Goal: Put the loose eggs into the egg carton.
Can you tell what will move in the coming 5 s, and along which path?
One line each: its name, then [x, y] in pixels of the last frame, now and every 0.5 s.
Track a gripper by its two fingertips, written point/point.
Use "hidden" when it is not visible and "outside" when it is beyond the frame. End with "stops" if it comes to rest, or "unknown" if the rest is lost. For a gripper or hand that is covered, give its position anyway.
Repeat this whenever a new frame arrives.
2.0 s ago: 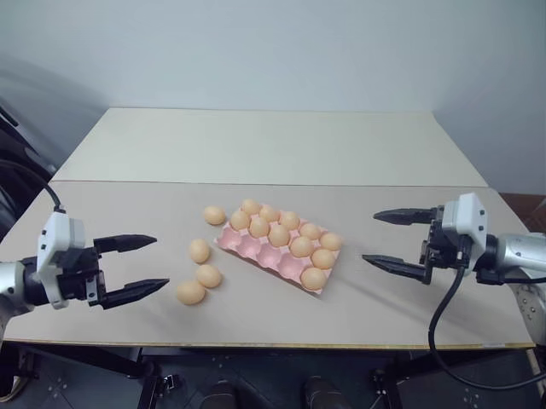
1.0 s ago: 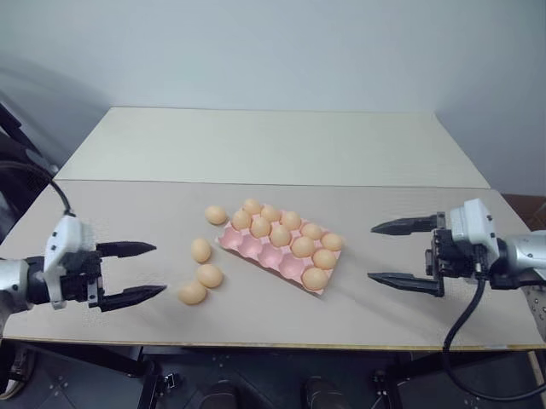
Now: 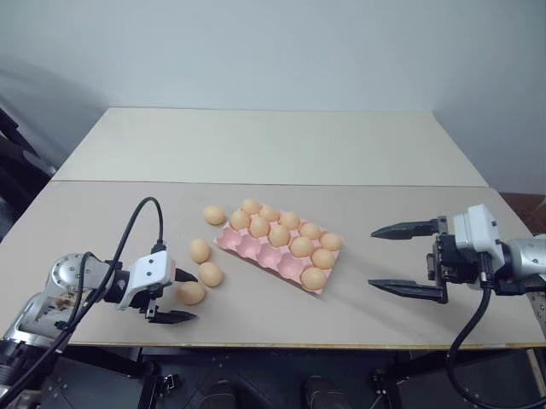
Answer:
light brown egg: [191, 293] [178, 278] [242, 245] [282, 248] [292, 257] [293, 266] stops
light brown egg: [211, 274] [211, 274] [211, 274] [211, 274] [211, 274] [211, 274] [212, 274] [214, 274] [212, 274] [212, 274] [219, 268]
left gripper: [199, 281]/[197, 316] [180, 265]/[184, 291] [244, 232]/[249, 257] [286, 236]/[290, 260] [275, 222]/[277, 252] [239, 193]/[241, 233] [201, 212]/[204, 253] [186, 236]/[188, 278] [224, 256]/[214, 296] [235, 265]/[219, 296] [238, 266]/[229, 284]
right gripper: [370, 235]/[368, 281] [372, 234]/[368, 280] [376, 231]/[369, 276] [380, 230]/[371, 277] [381, 226]/[373, 272] [381, 220]/[375, 266] [380, 222]/[375, 268] stops

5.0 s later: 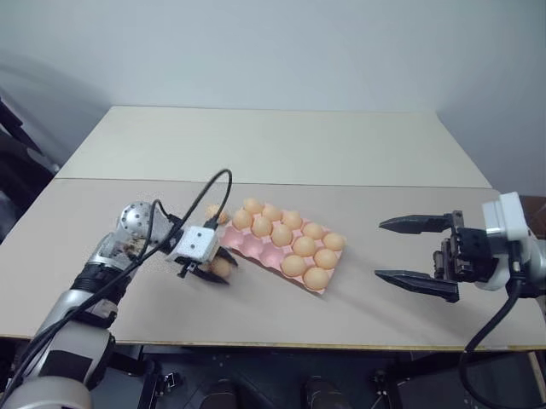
light brown egg: [219, 268] [265, 239] [272, 253] stops
light brown egg: hidden [202, 250] [202, 250] [200, 250] [204, 249] [204, 249] [202, 250] [200, 244] [220, 244] [239, 245] [251, 245]
left gripper: [238, 266]/[229, 284] [284, 231]/[280, 254] [281, 225]/[274, 263] [228, 208]/[228, 247] [143, 235]/[150, 274] [168, 233]/[178, 268] [206, 233]/[217, 262] [211, 234]/[218, 253] [228, 225]/[234, 249] [246, 215]/[250, 246] [224, 201]/[232, 236]

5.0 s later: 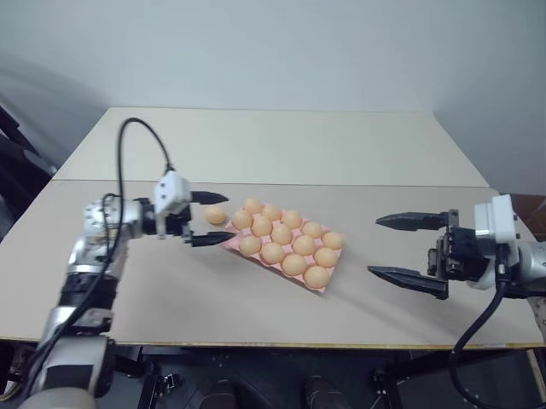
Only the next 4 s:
light brown egg: [216, 215] [218, 214] [218, 214] [218, 214] [216, 214] [213, 212] [218, 203] [229, 228] [232, 236]
left gripper: [229, 199]/[236, 234] [159, 227]/[172, 262] [145, 219]/[163, 252] [184, 190]/[205, 214] [214, 196]/[234, 213] [210, 202]/[231, 215] [224, 194]/[237, 212] [233, 212]/[241, 234] [227, 206]/[237, 233]
right gripper: [375, 222]/[367, 268] [372, 222]/[368, 268] [370, 215]/[365, 260] [369, 208]/[361, 252] [374, 210]/[363, 253] stops

